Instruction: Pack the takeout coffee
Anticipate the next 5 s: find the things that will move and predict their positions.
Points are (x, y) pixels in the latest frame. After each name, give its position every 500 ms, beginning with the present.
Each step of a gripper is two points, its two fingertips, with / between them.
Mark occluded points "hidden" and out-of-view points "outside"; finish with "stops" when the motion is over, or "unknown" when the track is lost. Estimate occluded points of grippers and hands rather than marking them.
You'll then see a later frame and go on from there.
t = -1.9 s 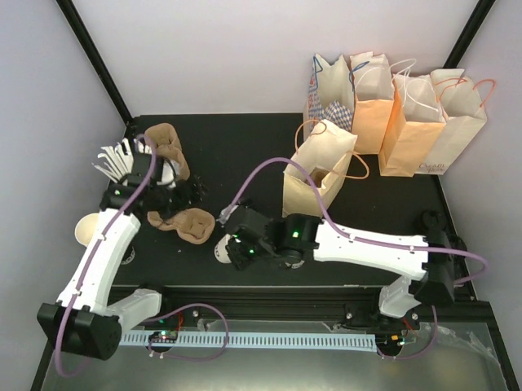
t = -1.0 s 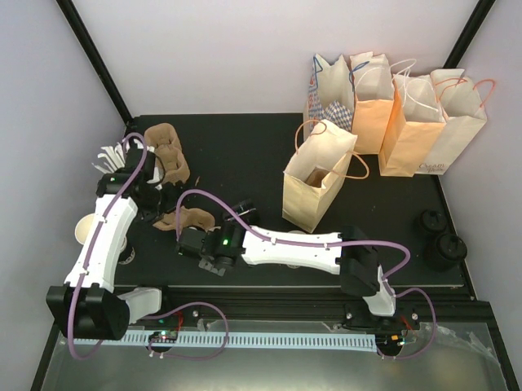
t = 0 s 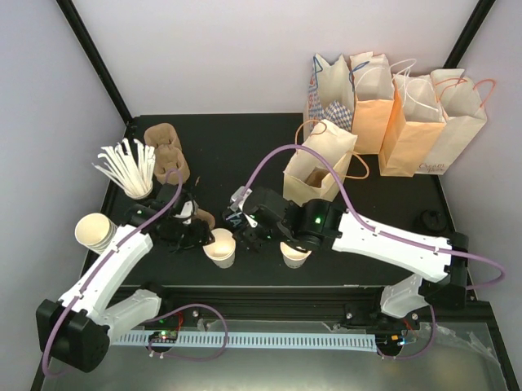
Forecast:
white paper cup: (220, 248) (219, 246) (205, 242) (175, 243) (157, 224) (149, 217) (154, 211) (159, 216) (159, 217) stops
brown pulp cup carrier: (184, 221) (184, 221) (184, 221) (183, 219) (183, 216) (183, 214) (188, 210) stops
robot's left gripper: (196, 246)/(215, 240) (205, 247)/(209, 246) (189, 244)/(190, 244) (159, 251)/(160, 250) (145, 235)/(146, 234) (138, 229)/(139, 228) (144, 224)/(146, 222) (144, 225)/(150, 217) (146, 233)/(159, 216) (147, 228)/(164, 206) (166, 198)/(192, 181)
robot's right gripper: (235, 236)/(255, 215) (247, 238)/(267, 217) (257, 236)/(278, 216) (266, 238)/(286, 218) (271, 241)/(291, 221) (271, 242)/(291, 223) (269, 241)/(288, 223) (268, 240)/(288, 222) (268, 239)/(287, 221) (268, 239)/(287, 221) (272, 231)/(293, 213)

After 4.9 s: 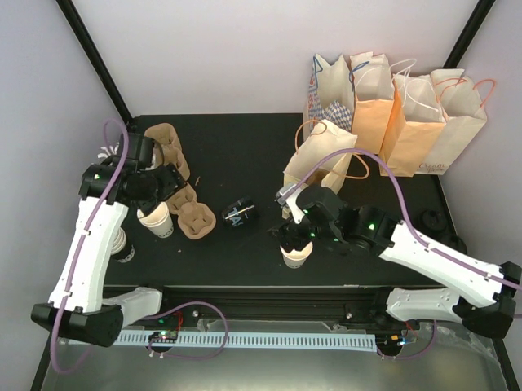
black plastic lid: (432, 222) (432, 222) hidden (432, 222) (432, 222) (432, 221) (432, 221) (432, 221) (433, 218) (434, 212) (426, 210)
robot's left gripper: (161, 201)/(185, 182) (217, 196)/(247, 200) (215, 196)/(247, 205) (225, 197)/(255, 206) (234, 207)/(261, 217) (235, 211)/(261, 221) (236, 211)/(261, 222) (237, 212)/(263, 222) (238, 212)/(265, 222) (242, 210)/(268, 220) (244, 210)/(269, 221)
robot's right gripper: (270, 232)/(291, 214) (300, 225)/(330, 213) (355, 208)/(388, 222) (420, 190)/(445, 217) (429, 201)/(447, 226) (431, 201)/(447, 226) (429, 206)/(442, 229) (428, 210)/(440, 231) (428, 210)/(439, 230) (430, 202)/(442, 222) (404, 200)/(423, 213)

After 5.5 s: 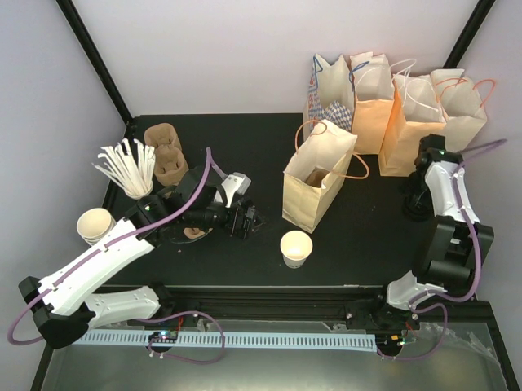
black plastic lid: (417, 209) (414, 216) (412, 216) (356, 223) (313, 238) (295, 239) (296, 241) stops
robot's left gripper: (243, 212)/(268, 223) (244, 213)/(269, 224) (246, 213)/(271, 223) (248, 215)/(273, 223) (244, 221)/(269, 223) (244, 231)/(265, 226) (254, 237)/(271, 230) (259, 244)/(273, 236) (261, 245)/(275, 237) (262, 245)/(276, 236) (265, 245)/(279, 237)
robot's right gripper: (411, 196)/(429, 211) (414, 204)/(430, 221) (404, 195)/(423, 210) (348, 225)/(370, 233) (292, 243)/(316, 238) (286, 242)/(309, 234) (287, 246)/(310, 237) (286, 247)/(308, 238) (289, 248)/(312, 239) (290, 243)/(313, 234) (289, 247)/(312, 239)

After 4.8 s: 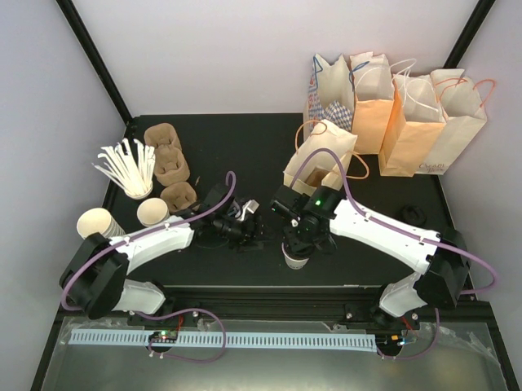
black plastic lid: (297, 244) (298, 244) (298, 243) (299, 243) (300, 242) (300, 242) (300, 242) (300, 242) (300, 242) (299, 242) (288, 239)
robot's left gripper: (263, 246)/(277, 238) (269, 245)/(281, 237) (272, 245)/(283, 237) (273, 245)/(284, 238) (277, 247)/(286, 241) (279, 252)/(286, 248) (280, 253)/(286, 250) (281, 254)/(287, 251) (281, 254)/(286, 251) (281, 254)/(286, 251) (265, 255)/(277, 253)

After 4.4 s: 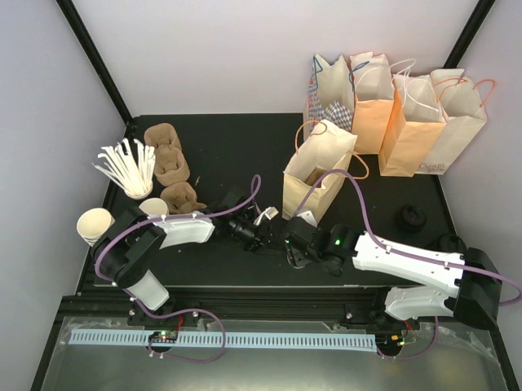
white paper cup: (299, 248) (289, 246) (279, 244) (275, 245) stops
black plastic lid: (300, 242) (289, 240) (278, 238) (274, 239) stops
robot's left gripper: (281, 255)/(286, 252) (269, 255)/(279, 253) (251, 267)/(262, 262) (257, 258)/(266, 251) (262, 260)/(269, 255) (267, 262)/(273, 258) (268, 261)/(271, 258) (268, 262)/(270, 259) (268, 262)/(269, 259) (267, 260)/(269, 257) (253, 262)/(261, 254)
robot's right gripper: (290, 251)/(312, 244) (283, 246)/(306, 241) (268, 239)/(291, 240) (262, 241)/(286, 246) stops

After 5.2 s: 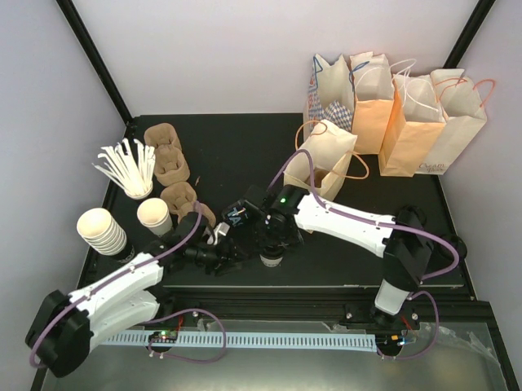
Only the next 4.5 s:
robot's left gripper: (241, 266)/(251, 257) (233, 253)/(243, 243) (248, 243)/(254, 236) (258, 238)/(262, 234) (259, 237)/(262, 234) (258, 240)/(261, 234) (255, 235)/(257, 229) (254, 238)/(258, 233) (258, 236)/(260, 231) (259, 234)/(262, 232)
robot's right gripper: (262, 246)/(285, 244) (273, 254)/(288, 238) (269, 251)/(282, 232) stops

